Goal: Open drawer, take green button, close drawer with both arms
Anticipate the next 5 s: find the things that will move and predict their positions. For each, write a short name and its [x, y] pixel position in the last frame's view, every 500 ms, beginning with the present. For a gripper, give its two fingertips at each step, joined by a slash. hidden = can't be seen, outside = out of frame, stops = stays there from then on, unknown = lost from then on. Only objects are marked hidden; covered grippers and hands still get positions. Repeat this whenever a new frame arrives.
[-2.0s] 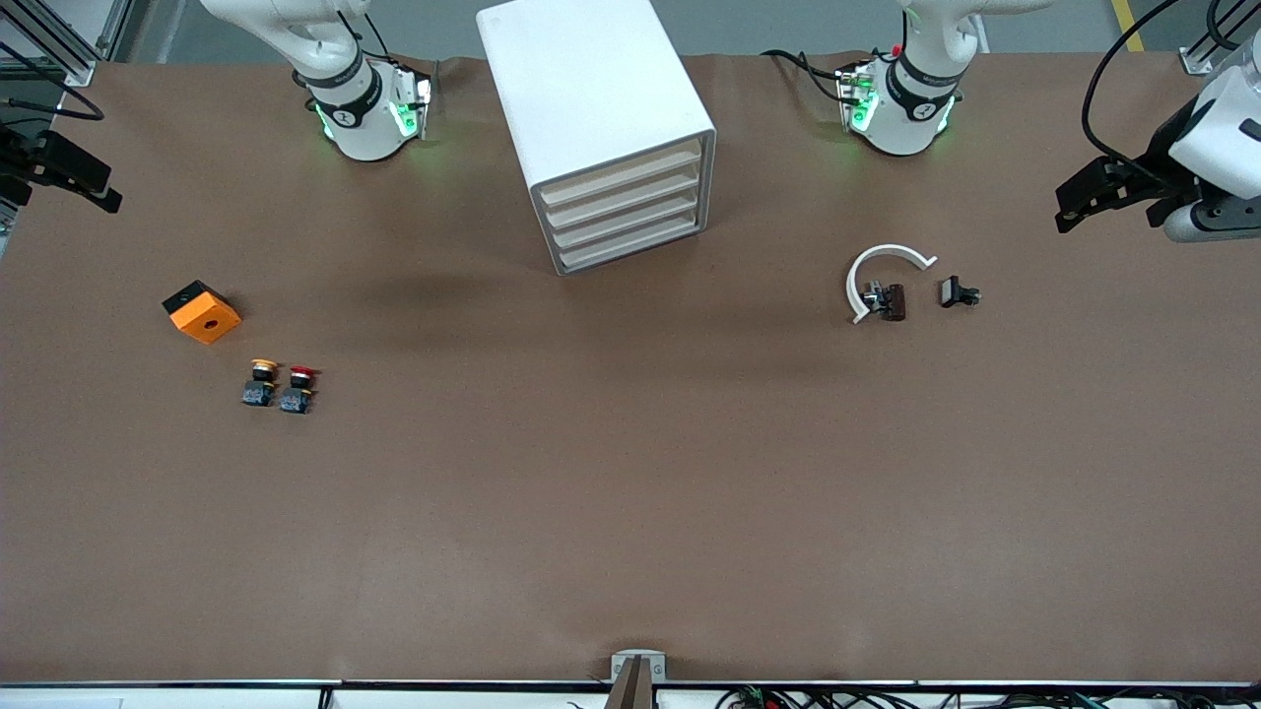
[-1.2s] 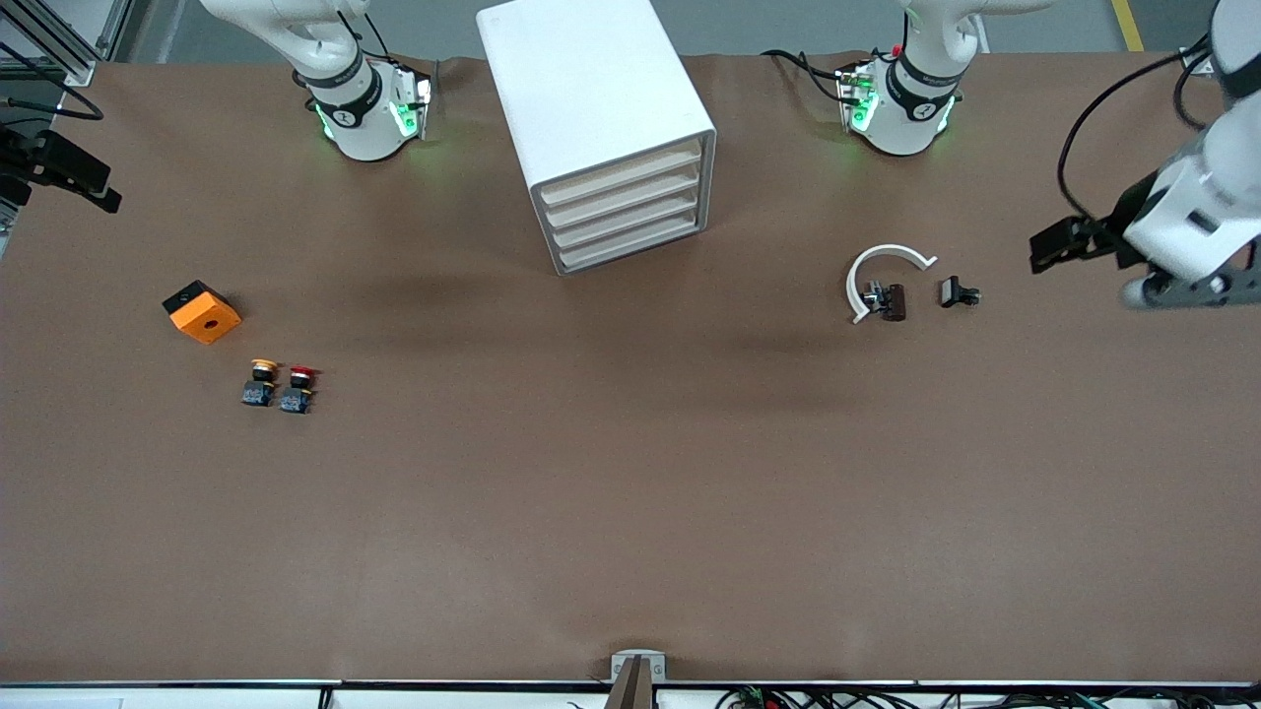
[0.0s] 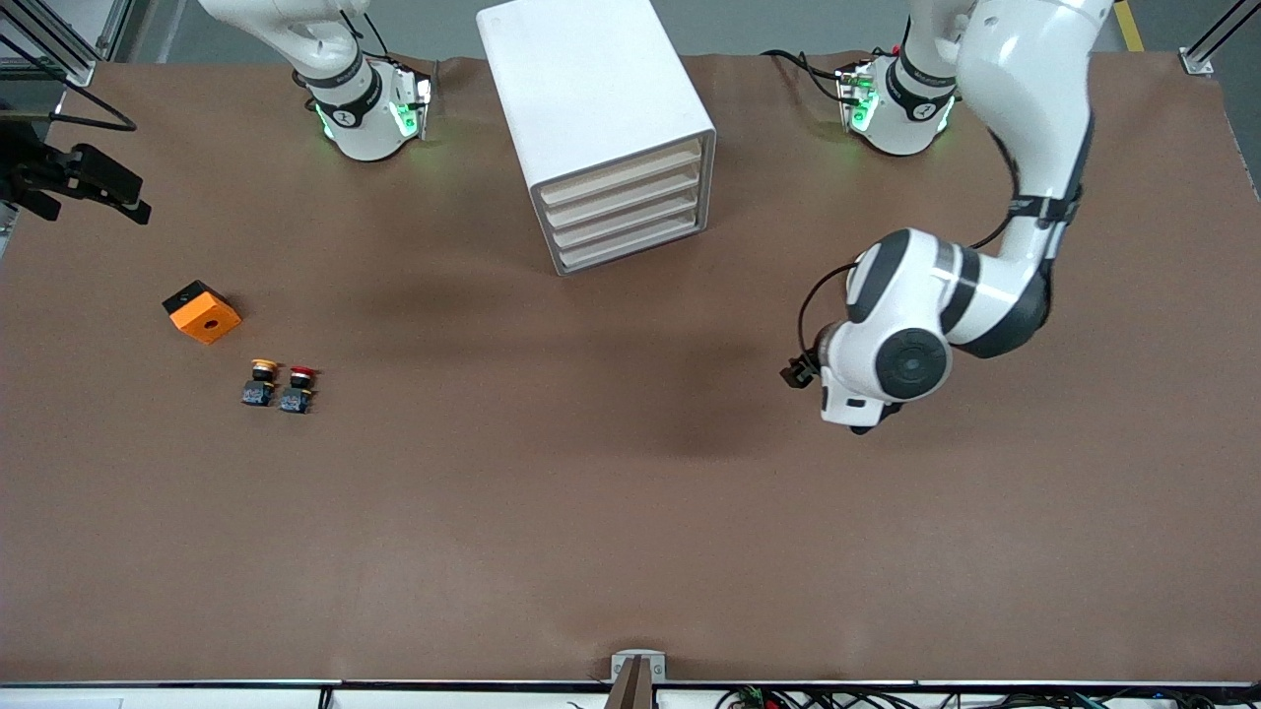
white drawer: [615, 185] [615, 185] [615, 185] [615, 185] [615, 185] [615, 185] [622, 203] [633, 232] [642, 256] stops
robot's left gripper: [797, 363]/[842, 327] [723, 346]/[745, 297] [665, 306]/[671, 258] [653, 270]/[651, 237] [636, 235]/[633, 209] [633, 220]/[632, 213] [642, 239]/[642, 234] [658, 287]/[657, 282] [667, 325]/[664, 310] [700, 375]/[691, 334] [782, 428]/[777, 373]
robot's right gripper: [61, 214]/[145, 217] [87, 221]/[168, 231] [124, 221]/[203, 233] [224, 197]/[298, 218] [330, 181]/[398, 205] [387, 182]/[451, 212] [407, 187]/[469, 218] [480, 198]/[537, 233] [557, 227]/[604, 265] [594, 251]/[637, 286] [605, 262]/[647, 294]

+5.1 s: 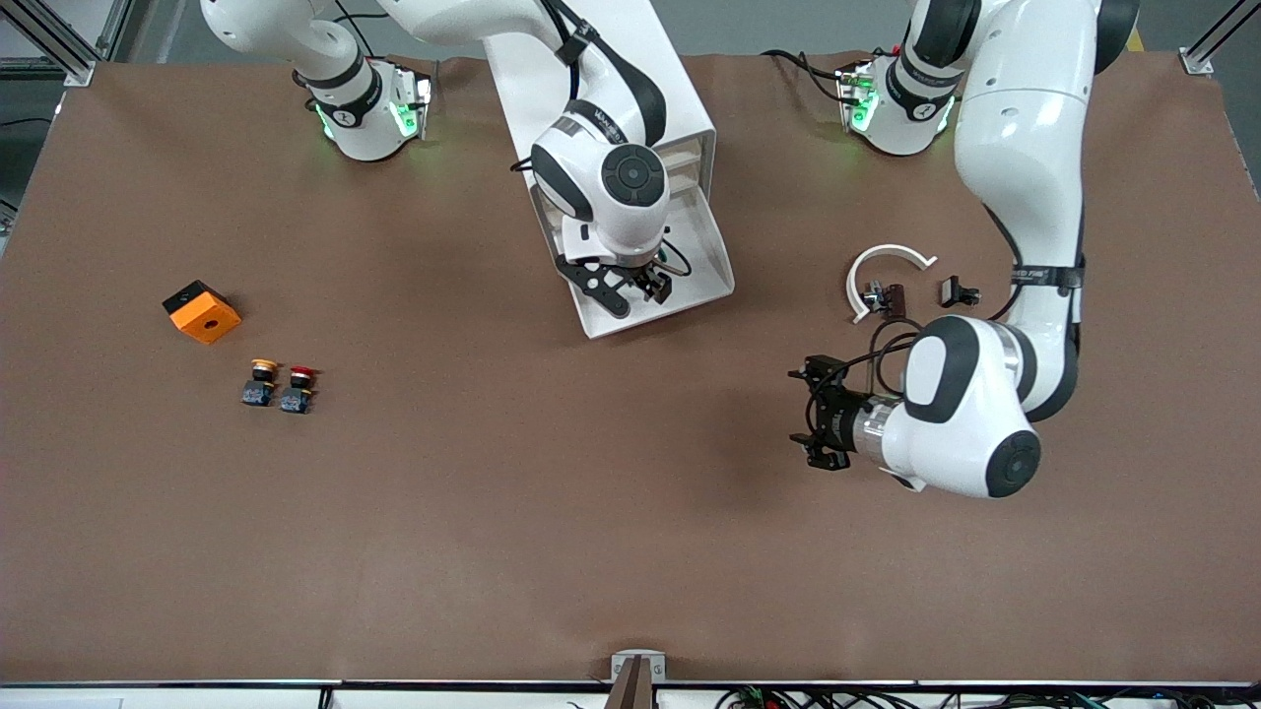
white drawer: [642, 256] [642, 256] [642, 256] [642, 256] [642, 256] [642, 256] [634, 238] [620, 198] [615, 185] stops
green button: [640, 266] [640, 266] [640, 266] [640, 266] hidden hidden [498, 270] [371, 315] [319, 360] [320, 397] [324, 403]
robot's left gripper: [795, 434]/[794, 376] [847, 445]/[875, 390] [863, 443]/[909, 403] [813, 416]/[863, 391] [761, 374]/[811, 357] [725, 339]/[774, 329] [684, 298]/[730, 283] [677, 250]/[723, 236] [665, 228]/[711, 216] [664, 241]/[711, 229] [742, 336]/[791, 314]
robot's right gripper: [605, 262]/[646, 294] [611, 251]/[649, 285] [610, 253]/[647, 288] [625, 268]/[641, 283] [627, 270]/[643, 285] [593, 267]/[612, 283] [476, 283]/[501, 296] [350, 332]/[378, 336] [293, 387]/[320, 387] [305, 421]/[329, 422] [307, 421]/[330, 422]

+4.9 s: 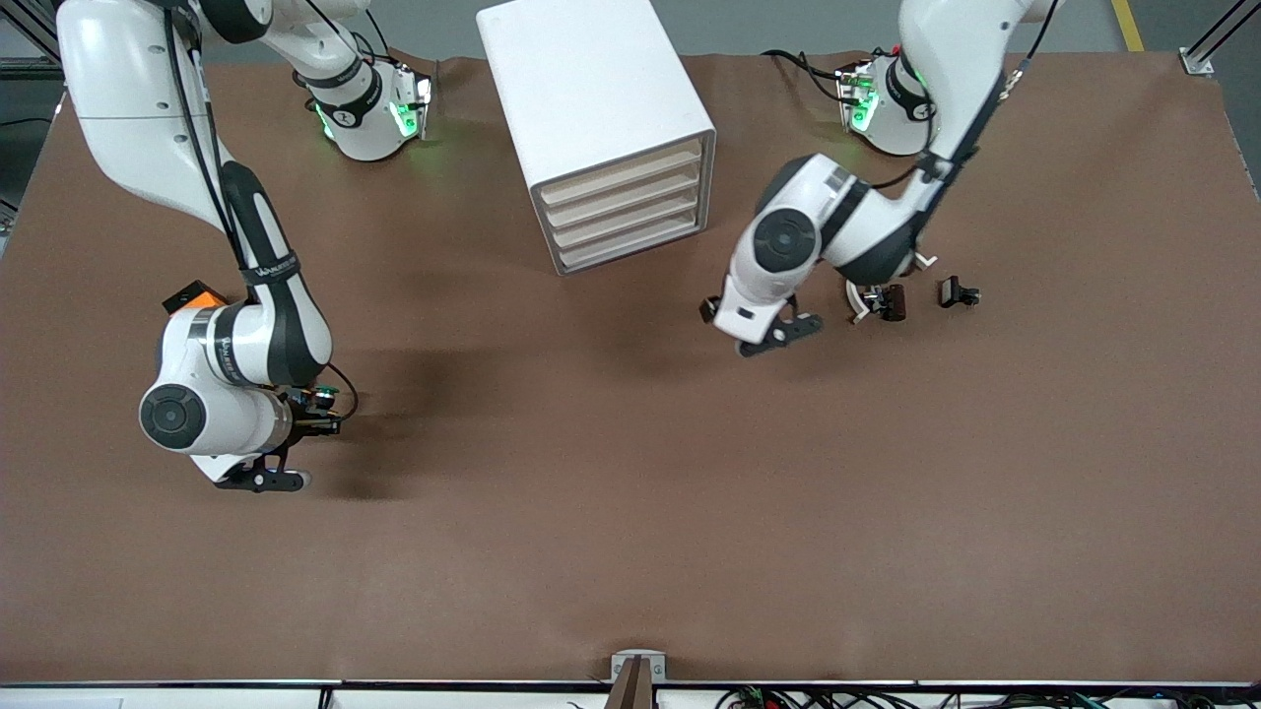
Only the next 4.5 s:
robot's left gripper: [719, 315]/[768, 296] [849, 410]/[899, 381] [988, 453]/[1040, 420] [1087, 407]/[1159, 386] [1139, 314]/[1222, 288] [1109, 266]/[1198, 247] [1092, 232]/[1177, 218] [1073, 217]/[1158, 209] [1061, 210]/[1146, 203] [1061, 219]/[1144, 213]
robot's right gripper: [307, 424]/[330, 425] [313, 414]/[335, 415] [312, 412]/[338, 413] [300, 404]/[352, 407] [277, 367]/[335, 373] [214, 312]/[280, 316] [140, 273]/[212, 275] [117, 254]/[193, 256] [104, 254]/[180, 256] [94, 245]/[172, 247]

